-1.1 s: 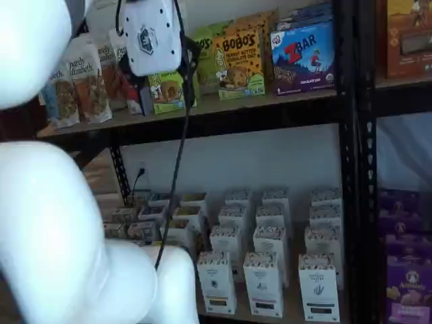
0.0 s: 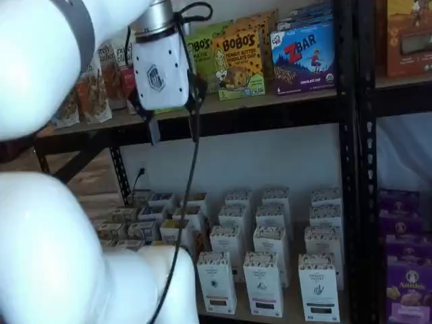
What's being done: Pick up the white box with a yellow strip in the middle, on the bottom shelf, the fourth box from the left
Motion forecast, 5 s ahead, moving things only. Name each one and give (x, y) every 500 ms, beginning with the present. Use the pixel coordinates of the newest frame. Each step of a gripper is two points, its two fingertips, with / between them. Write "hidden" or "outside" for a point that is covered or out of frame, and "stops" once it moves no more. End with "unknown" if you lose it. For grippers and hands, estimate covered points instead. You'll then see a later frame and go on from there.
gripper: (157, 137)/(195, 134) (166, 165)/(201, 163) (171, 184)/(205, 184) (178, 206)/(210, 207) (181, 229)/(212, 231) (185, 244)/(214, 246) (188, 256)/(215, 257) (190, 262)/(217, 263) (191, 267)/(217, 268) (194, 268)/(219, 269) (197, 265)/(221, 266)

